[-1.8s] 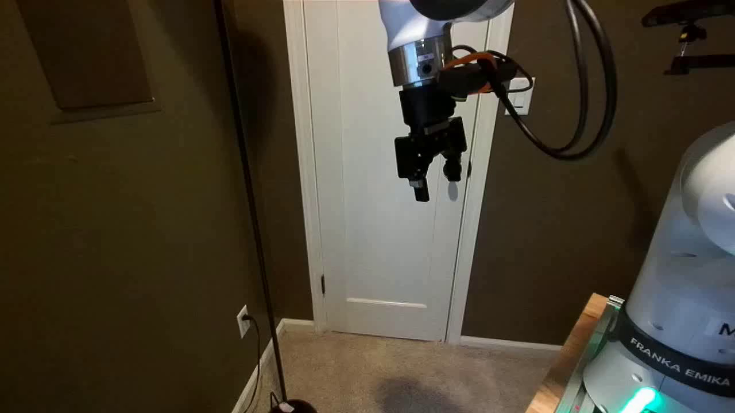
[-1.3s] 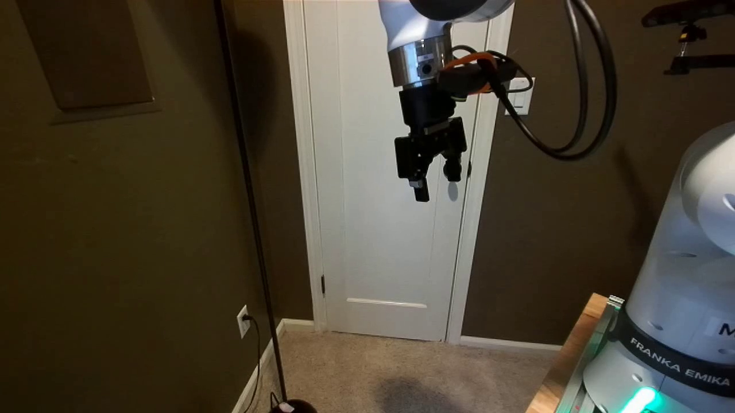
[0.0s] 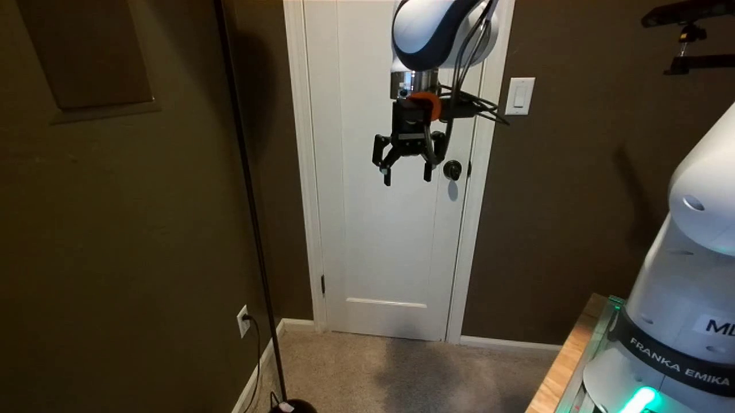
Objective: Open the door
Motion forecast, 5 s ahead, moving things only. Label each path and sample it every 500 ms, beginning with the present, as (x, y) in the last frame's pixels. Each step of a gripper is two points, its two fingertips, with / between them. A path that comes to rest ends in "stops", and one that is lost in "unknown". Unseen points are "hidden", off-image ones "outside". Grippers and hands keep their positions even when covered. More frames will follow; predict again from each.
gripper: (426, 179)/(390, 184) (433, 165)/(401, 165) (442, 158)/(412, 161) (451, 164)/(424, 169) (463, 165)/(437, 169) (464, 165)/(438, 169) (463, 165)/(437, 169) (464, 167)/(440, 172) (465, 169)/(441, 174) (462, 172)/(444, 176) (461, 173)/(451, 175)

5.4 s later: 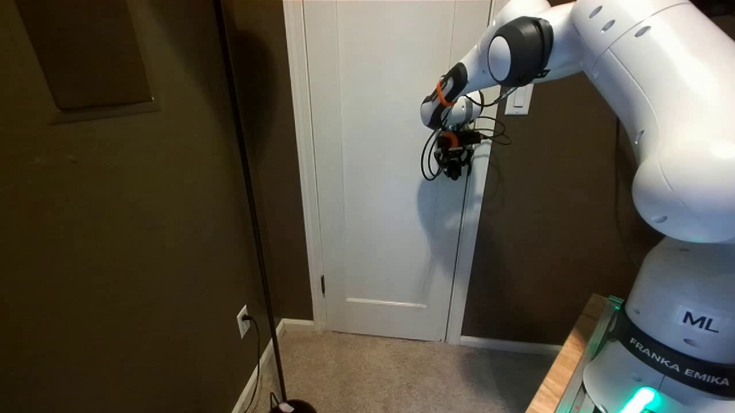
gripper: (461, 174)/(451, 175) (461, 175)/(450, 175) (460, 176)/(450, 175) (460, 177)/(450, 174) (459, 177)/(450, 174) (459, 178)/(450, 174) (458, 179)/(450, 173) (457, 183)/(450, 175) (459, 197)/(450, 182) (480, 195)/(462, 176) (511, 174)/(487, 163)

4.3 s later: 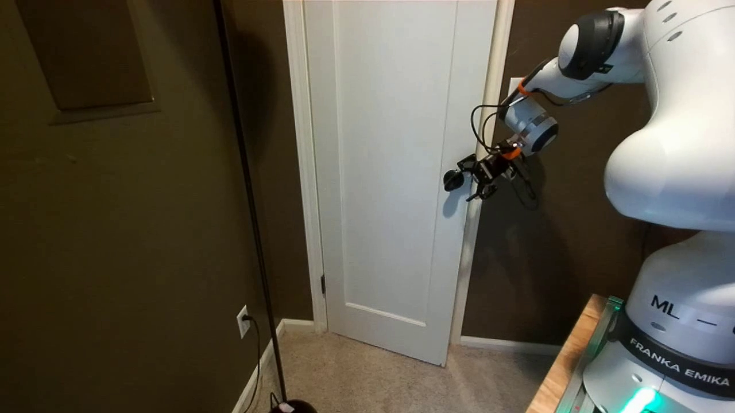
white door: (395, 163) (395, 163) (395, 163) (395, 163) (395, 163) (395, 163) (395, 164) (394, 167) (391, 170) (384, 175) (368, 180)
gripper: (469, 201)/(454, 181) (499, 185)/(478, 170) (512, 163)/(488, 154) (510, 155)/(485, 147) (518, 151)/(493, 143) (505, 152)/(481, 142) (496, 155)/(472, 145) (499, 159)/(475, 148) (489, 164)/(467, 151) (465, 169)/(448, 151) (442, 178)/(426, 156)

